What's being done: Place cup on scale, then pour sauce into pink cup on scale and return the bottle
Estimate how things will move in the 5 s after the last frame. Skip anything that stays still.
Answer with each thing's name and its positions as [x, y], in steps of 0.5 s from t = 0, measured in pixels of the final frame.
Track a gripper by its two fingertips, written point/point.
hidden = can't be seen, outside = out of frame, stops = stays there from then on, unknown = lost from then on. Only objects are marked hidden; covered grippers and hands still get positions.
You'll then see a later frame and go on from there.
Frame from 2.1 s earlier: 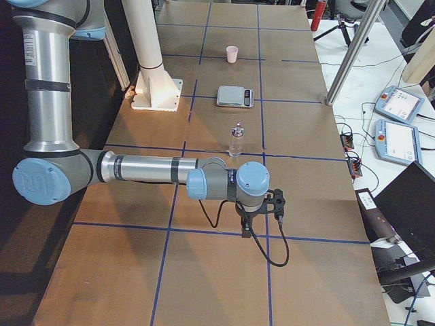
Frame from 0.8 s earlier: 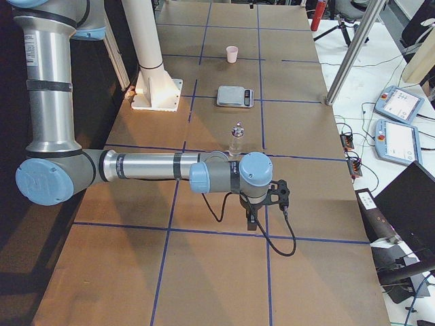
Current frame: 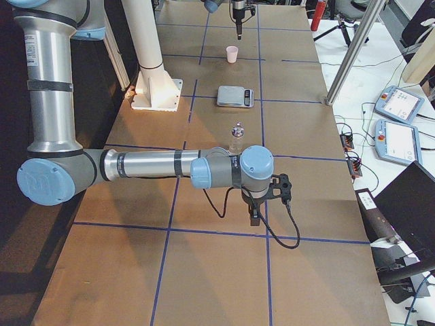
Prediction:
pink cup: [232, 54] [232, 54] [232, 54] [232, 54] [235, 53] [239, 52] [238, 62] [235, 75] [232, 86] stops
robot's left gripper: [237, 35]/[237, 41] [231, 41]/[232, 48] [231, 45]/[232, 51] [231, 49]/[231, 52] [233, 47]/[233, 47] [238, 47]/[239, 47] [231, 69]/[231, 70] [230, 79]/[230, 80] [229, 81]/[230, 81] [227, 74]/[231, 79] [234, 54]/[240, 60]
robot's right gripper: [252, 196]/[254, 220] [253, 195]/[255, 219] [253, 194]/[255, 218] [254, 193]/[257, 217] [255, 193]/[256, 217] [256, 189]/[258, 212] [256, 188]/[258, 211] [255, 190]/[257, 213] [255, 190]/[257, 213] [258, 182]/[259, 205] [248, 150]/[249, 171]

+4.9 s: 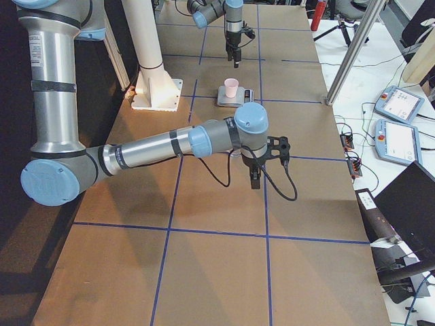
clear glass sauce bottle: [236, 141] [236, 141] [236, 141] [236, 141] [236, 141] [236, 141] [236, 141] [237, 141] [238, 140] [240, 130] [240, 116]
robot's left gripper: [230, 60]/[236, 66] [244, 38]/[249, 44] [252, 22]/[254, 29] [258, 11]/[257, 18] [259, 5]/[256, 14] stops
robot's right gripper: [254, 161]/[255, 183] [235, 123]/[233, 142] [223, 110]/[219, 128] [221, 114]/[216, 129] [228, 127]/[224, 141] [233, 134]/[229, 146] [235, 139]/[232, 151] [239, 141]/[235, 153] [243, 141]/[240, 149] [247, 130]/[245, 137] [246, 114]/[247, 120]

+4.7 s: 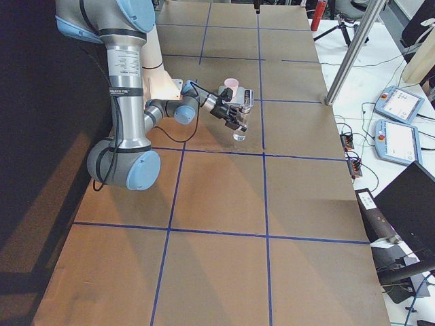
clear glass sauce bottle: [241, 124] [239, 111] [238, 97] [239, 91] [242, 87] [244, 85] [244, 84] [245, 84] [244, 85] [242, 89] [239, 93]
robot's left gripper: [260, 5]/[257, 14] [259, 6]/[255, 14] outside/[256, 7] outside/[257, 3] stops
robot's right gripper: [247, 121]/[246, 128] [245, 111]/[247, 115] [241, 100]/[245, 98] [242, 99]/[245, 92] [245, 93]/[247, 82] [247, 90]/[250, 77] [249, 88]/[251, 74] [249, 87]/[251, 74] [247, 94]/[250, 82] [245, 95]/[248, 86] [242, 97]/[246, 94]

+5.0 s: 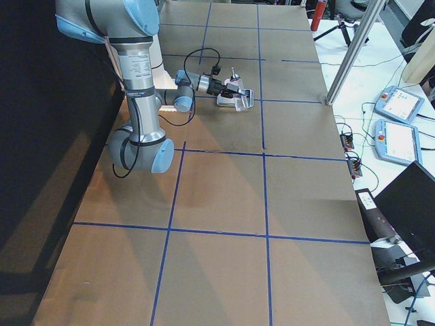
clear glass sauce bottle: [239, 93] [239, 104] [239, 115] [239, 122] [238, 130] [238, 138] stops
robot's right gripper: [242, 97]/[246, 94] [243, 104]/[246, 106] [243, 116]/[245, 123] [243, 127]/[242, 136] [243, 136]/[242, 145] [243, 138]/[242, 146] [243, 138]/[242, 147] [240, 134]/[239, 146] [231, 133]/[230, 146] [223, 133]/[223, 145] [231, 146]/[237, 163]

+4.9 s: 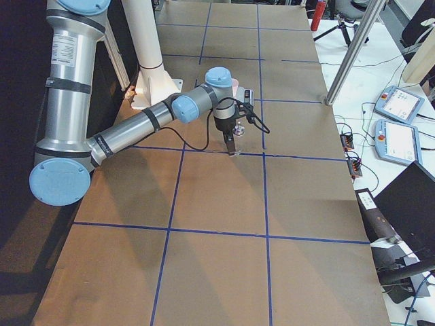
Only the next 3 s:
robot's right gripper: [227, 138]/[231, 153] [237, 174]/[245, 195] [234, 201]/[241, 225] [234, 216]/[241, 239] stops

